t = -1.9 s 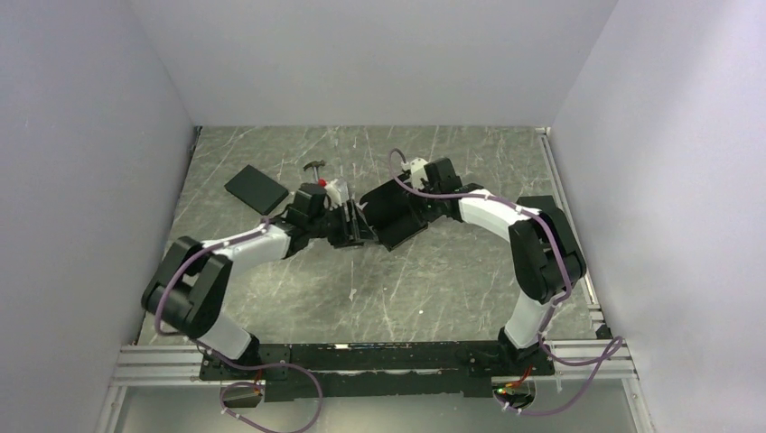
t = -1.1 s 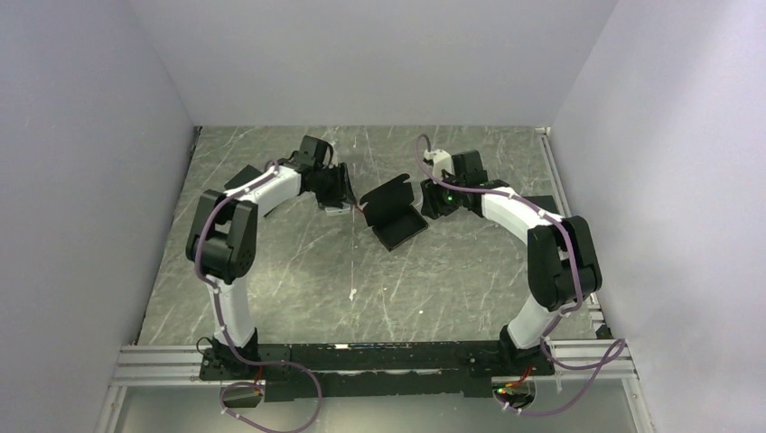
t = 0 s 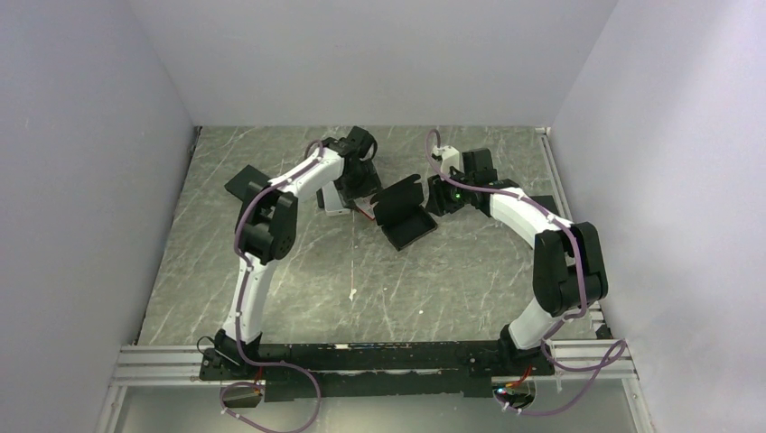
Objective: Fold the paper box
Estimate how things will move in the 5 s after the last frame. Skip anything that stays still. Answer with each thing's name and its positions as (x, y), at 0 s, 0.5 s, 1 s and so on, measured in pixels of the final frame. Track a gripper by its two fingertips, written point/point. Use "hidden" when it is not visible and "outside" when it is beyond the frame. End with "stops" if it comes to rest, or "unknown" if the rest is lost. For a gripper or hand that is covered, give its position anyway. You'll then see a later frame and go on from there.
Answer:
small red and white packet: (365, 211) (365, 212) (363, 217) (349, 235) (371, 242) (405, 233) (409, 229) stops
robot's left gripper: (358, 210)/(378, 201) (357, 213)/(373, 206) (356, 215)/(366, 210) (338, 231)/(349, 227) (368, 240)/(380, 237) (408, 222)/(415, 230) (411, 224)/(416, 233) (408, 217)/(416, 231) (375, 189)/(395, 206) (344, 216)/(364, 217) (359, 220)/(370, 218)
robot's right gripper: (427, 208)/(436, 203) (427, 208)/(436, 203) (427, 206)/(436, 201) (427, 205)/(436, 200) (433, 202)/(443, 197) (446, 196)/(456, 192) (451, 196)/(461, 192) (453, 195)/(462, 192) (446, 199)/(463, 187) (426, 193)/(435, 178) (420, 190)/(427, 179)

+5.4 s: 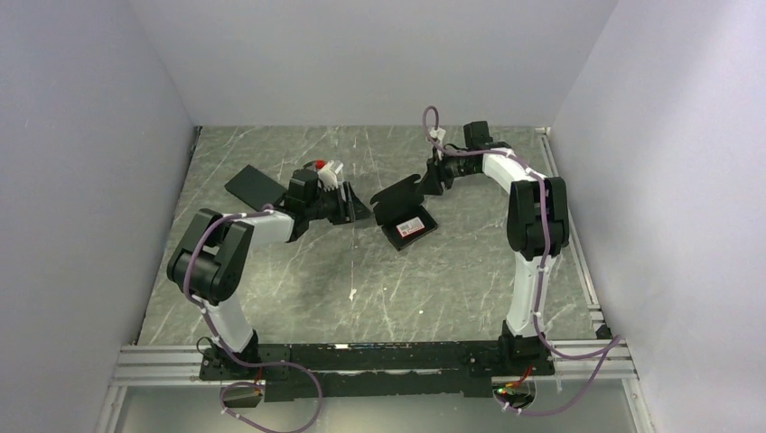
robot's left gripper: (364, 216)/(374, 215) (368, 216)/(377, 214) (368, 218)/(376, 217) (366, 210)/(376, 209) (363, 199)/(375, 201) (369, 198)/(379, 202) (370, 190)/(379, 196) (378, 191)/(380, 192) (382, 196)/(382, 196) (382, 197)/(382, 197) (389, 199)/(389, 199)
robot's right gripper: (416, 192)/(420, 184) (417, 192)/(417, 191) (421, 195)/(421, 195) (424, 191)/(424, 191) (425, 189)/(425, 189) (425, 191)/(425, 191) (425, 192)/(425, 191) (425, 192)/(425, 192) (427, 191)/(427, 190) (426, 191)/(426, 191) (432, 191)/(432, 191)

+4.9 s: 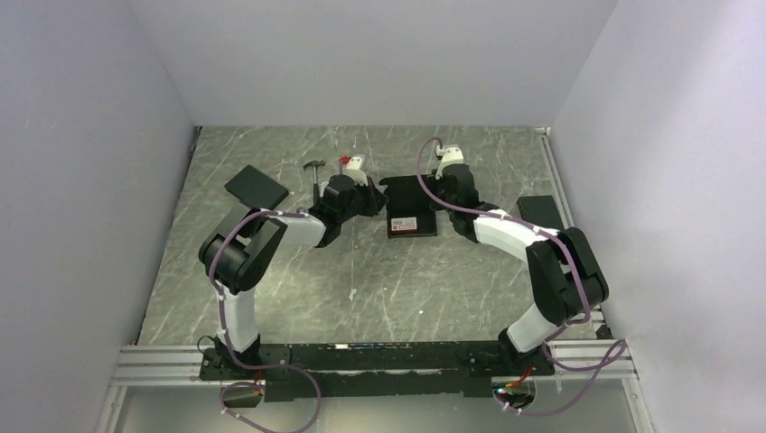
robot's left gripper: (388, 198)/(388, 198) (394, 201)/(394, 201) (396, 200)/(396, 200) (397, 198)/(397, 198) (399, 200)/(400, 200) (396, 203)/(399, 203) (394, 212)/(404, 213) (389, 213)/(407, 216) (367, 213)/(383, 219) (337, 203)/(345, 204) (358, 194)/(364, 196)

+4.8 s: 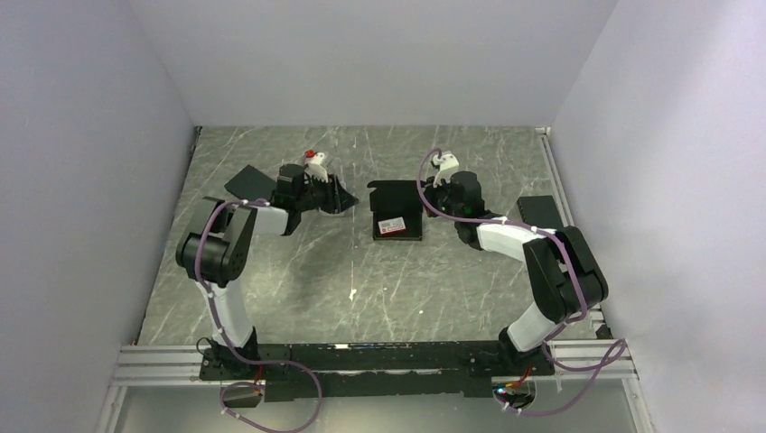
robot's left gripper: (352, 198)/(358, 200) (365, 200)/(370, 203) (373, 209)/(379, 213) (369, 216)/(376, 222) (370, 212)/(376, 218) (358, 209)/(364, 215) (372, 216)/(376, 220) (372, 221)/(376, 225) (372, 221)/(377, 224) (365, 221)/(372, 224) (350, 191)/(362, 194)

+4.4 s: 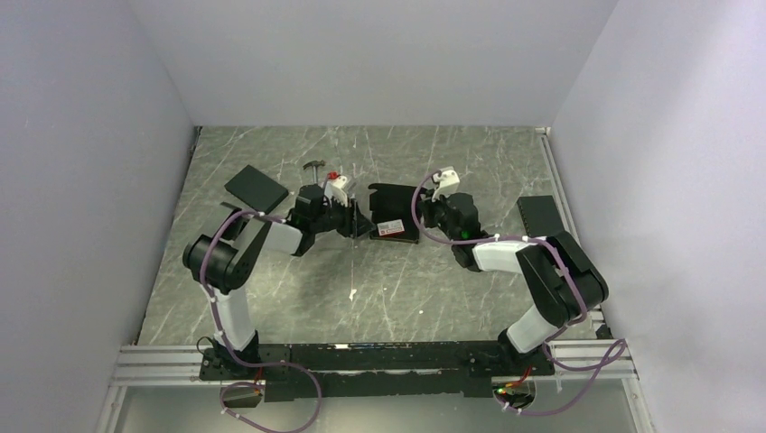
robot's left gripper: (368, 222)/(375, 225) (349, 193)/(362, 197) (360, 195)/(371, 198) (369, 202)/(370, 202) (369, 194)/(369, 194) (369, 195)/(369, 195) (368, 198)/(368, 198) (367, 201)/(367, 201) (365, 204)/(365, 204) stops

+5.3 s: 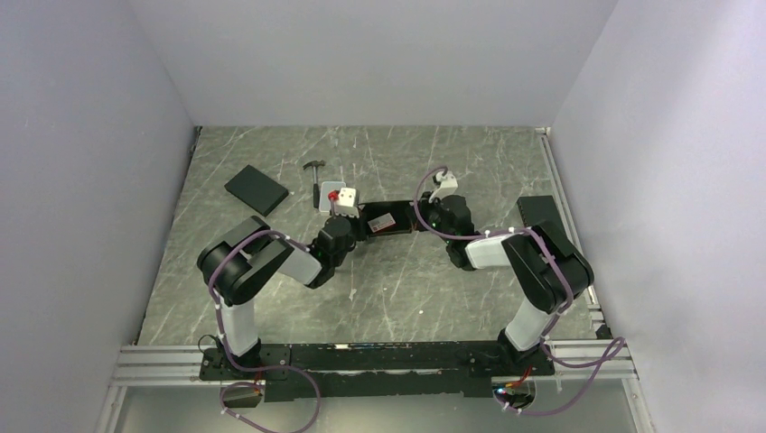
robot's left gripper: (365, 213)/(365, 213) (366, 218)/(366, 218) (371, 221)/(371, 221) (371, 221)/(371, 221) (372, 222)/(372, 222) (374, 222)/(374, 222) (371, 219)/(380, 222) (336, 208)/(344, 209) (357, 207)/(358, 207) (371, 204)/(371, 204) (373, 208)/(373, 208)
robot's right gripper: (407, 211)/(407, 211) (406, 221)/(406, 221) (408, 231)/(411, 230) (419, 224)/(421, 222) (412, 204)/(414, 176) (399, 193)/(398, 170) (397, 193)/(397, 192) (401, 198)/(401, 197) (402, 200)/(402, 200) stops

